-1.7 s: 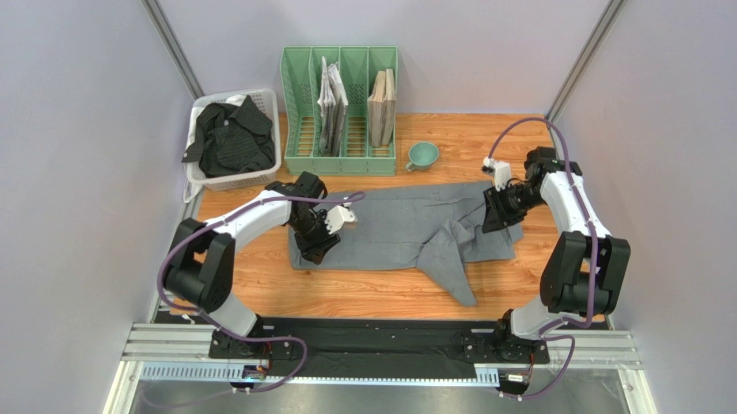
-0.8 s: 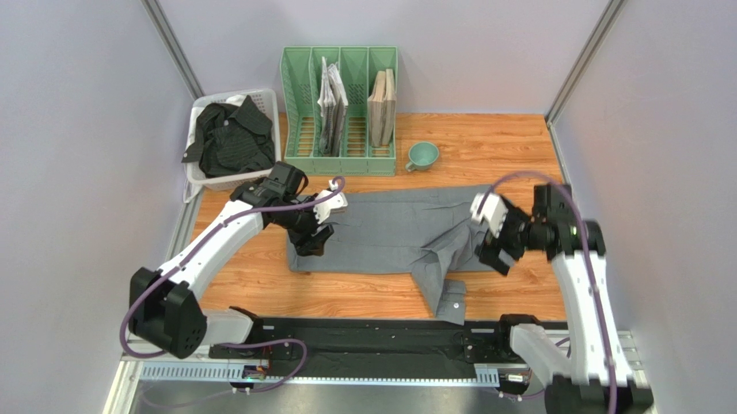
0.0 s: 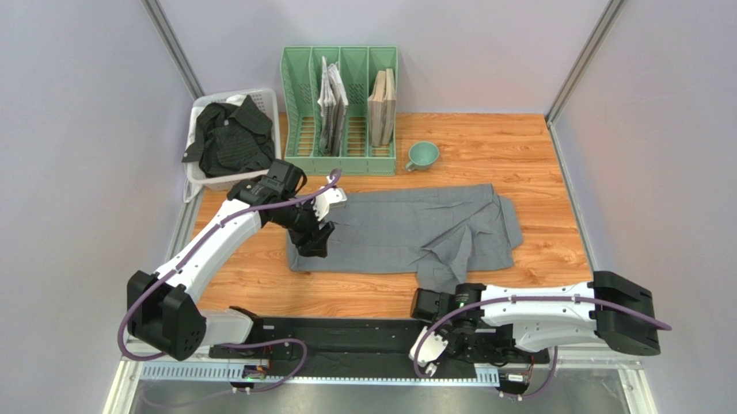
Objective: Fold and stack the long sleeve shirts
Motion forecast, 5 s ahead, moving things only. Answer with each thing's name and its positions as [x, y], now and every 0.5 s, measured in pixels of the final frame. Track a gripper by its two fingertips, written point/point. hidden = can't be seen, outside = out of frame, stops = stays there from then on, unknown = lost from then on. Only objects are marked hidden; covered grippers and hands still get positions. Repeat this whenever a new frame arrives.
robot's left gripper: [319, 237]/[327, 255] [320, 217]/[333, 244] [371, 210]/[384, 241] [411, 216]/[420, 250] [422, 214]/[422, 215] [398, 209]/[398, 209] [396, 216]/[396, 216] [395, 215]/[395, 215] [385, 196]/[391, 228] [398, 182]/[400, 219] [406, 202]/[406, 227]
robot's right gripper: [453, 320]/[437, 309] [418, 235]/[418, 235] [423, 206]/[423, 206] [422, 210]/[422, 210] [423, 208]/[423, 208] [445, 182]/[458, 189] [442, 217]/[451, 195] [421, 231]/[424, 214] [415, 214]/[415, 214] stops

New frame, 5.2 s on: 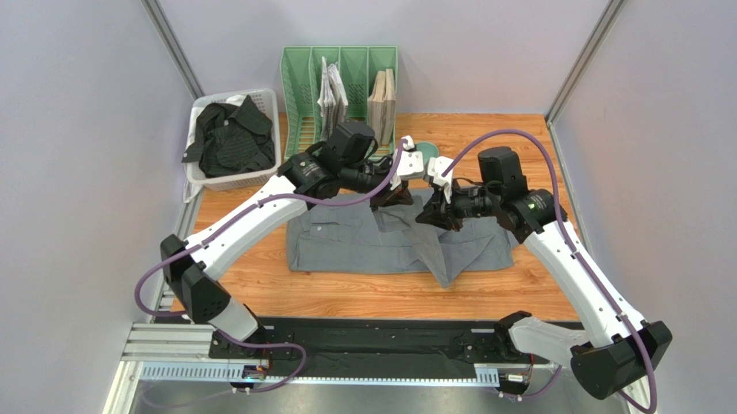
robot's left gripper: [413, 202]/[413, 202] [404, 134]/[404, 134] [394, 124]/[394, 124] [385, 149]/[385, 149] [390, 159]/[390, 159] [394, 168]/[394, 168] [359, 169]/[375, 167] [364, 193]/[362, 231] [398, 217]/[393, 231] [418, 148]/[418, 148] [413, 111]/[413, 111]
robot's right gripper: [416, 220]/[417, 217] [472, 190]/[481, 179] [471, 240]/[477, 233] [426, 207]/[442, 184] [391, 211]/[405, 191] [389, 195]/[389, 195] [405, 207]/[405, 207] [411, 223]/[411, 223] [413, 229]/[413, 229] [457, 187]/[466, 174] [472, 225]/[474, 223]

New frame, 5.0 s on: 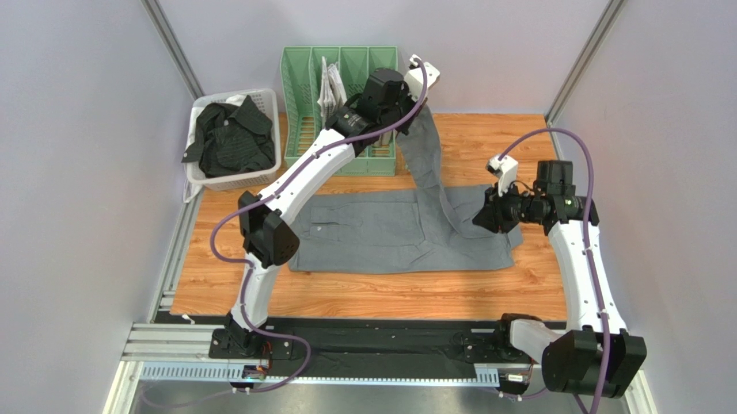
grey long sleeve shirt: [407, 221] [407, 219] [406, 222] [402, 228] [402, 230] [402, 230] [402, 230] [410, 229] [419, 230] stops
robot's left gripper: [416, 112]/[416, 112] [391, 106]/[391, 106] [406, 128]/[406, 128] [378, 184]/[378, 184] [347, 219]/[347, 219] [316, 209]/[313, 217] [338, 213]/[338, 220] [333, 222]/[334, 232] [298, 195]/[315, 215] [273, 214]/[293, 209] [271, 238]/[284, 221]
robot's right gripper: [473, 222]/[475, 220] [463, 244]/[464, 242] [473, 239]/[475, 237] [490, 238]/[492, 237] [489, 243]/[491, 242] [486, 245]/[489, 243] [479, 246]/[482, 245] [495, 247]/[497, 246] [469, 222]/[475, 216] [379, 277]/[379, 269] [331, 283]/[331, 277]

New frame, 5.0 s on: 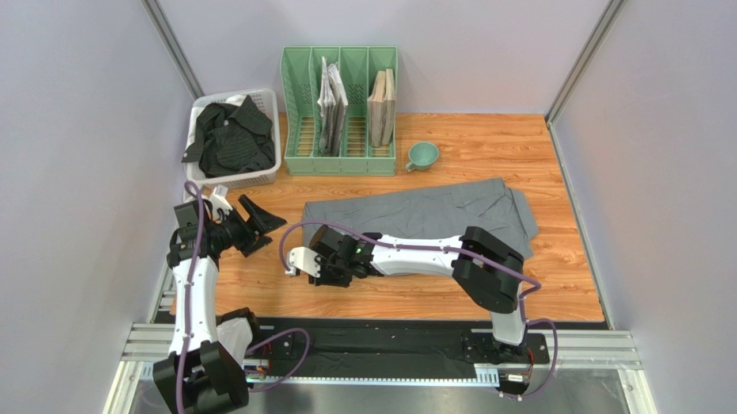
robot's left gripper: [271, 238]/[284, 221] [270, 252]/[282, 233] [278, 245]/[293, 228] [274, 238]/[290, 222] [277, 248]/[292, 230] [295, 249]/[311, 230] [300, 218]/[313, 223] [330, 234]/[339, 255] [326, 230]/[332, 245] [308, 223]/[309, 226] [329, 230]/[334, 246]
robot's right gripper: [331, 283]/[331, 277] [329, 276]/[329, 276] [331, 257]/[331, 257] [323, 282]/[324, 269] [327, 269]/[327, 269] [332, 246]/[332, 246] [331, 243]/[331, 243] [330, 244]/[330, 244] [333, 247]/[333, 247] stops

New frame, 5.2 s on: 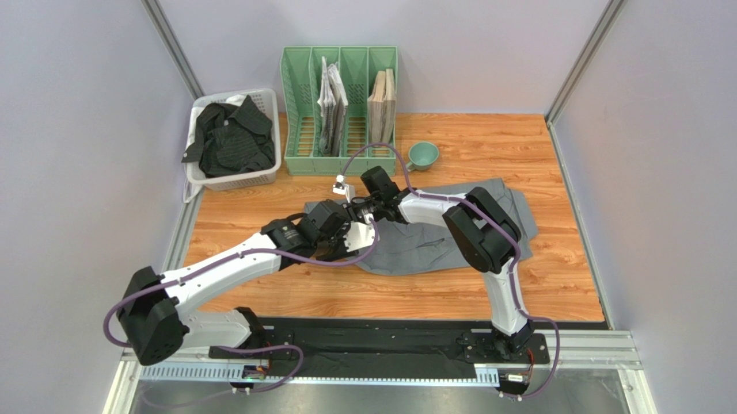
robot's left gripper: [330, 235]/[334, 251] [302, 228]/[302, 229] [318, 226]/[322, 246] [333, 250]/[328, 262] [330, 247]/[328, 252] [296, 237]/[294, 240] [303, 232]/[300, 257] [307, 236]/[313, 257] [287, 238]/[287, 240] [277, 211]/[283, 225] [279, 218]/[300, 217]
robot's right gripper: [333, 249]/[333, 249] [334, 250]/[334, 250] [334, 251]/[334, 251] [333, 252]/[333, 252] [333, 253]/[333, 253] [334, 254]/[334, 254] [333, 254]/[333, 254] [333, 254]/[333, 254] [323, 267]/[329, 265] [349, 239]/[352, 237] [353, 258]/[357, 255]

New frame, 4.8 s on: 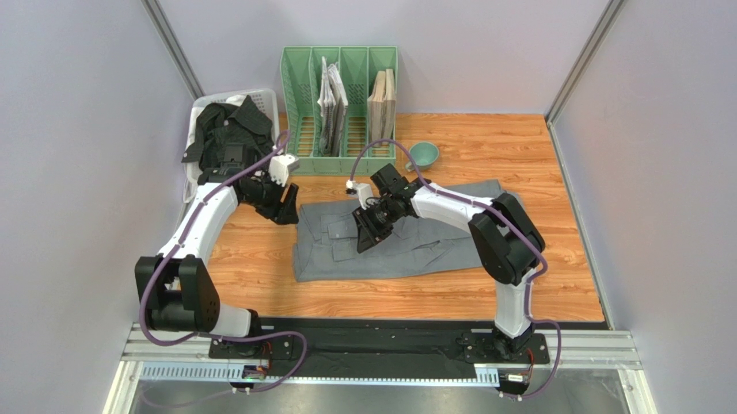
robot's left gripper: [284, 212]/[298, 221] [280, 235]/[300, 225] [283, 246]/[301, 234] [288, 240]/[304, 229] [290, 237]/[307, 228] [298, 236]/[313, 226] [314, 234]/[326, 227] [323, 229]/[323, 229] stops
robot's right gripper: [359, 252]/[362, 249] [343, 255]/[347, 252] [342, 250]/[348, 246] [341, 248]/[346, 244] [339, 248]/[344, 245] [339, 248]/[344, 245] [339, 248]/[344, 245] [339, 248]/[344, 245] [358, 233]/[365, 230] [367, 239]/[372, 237] [354, 238]/[354, 238]

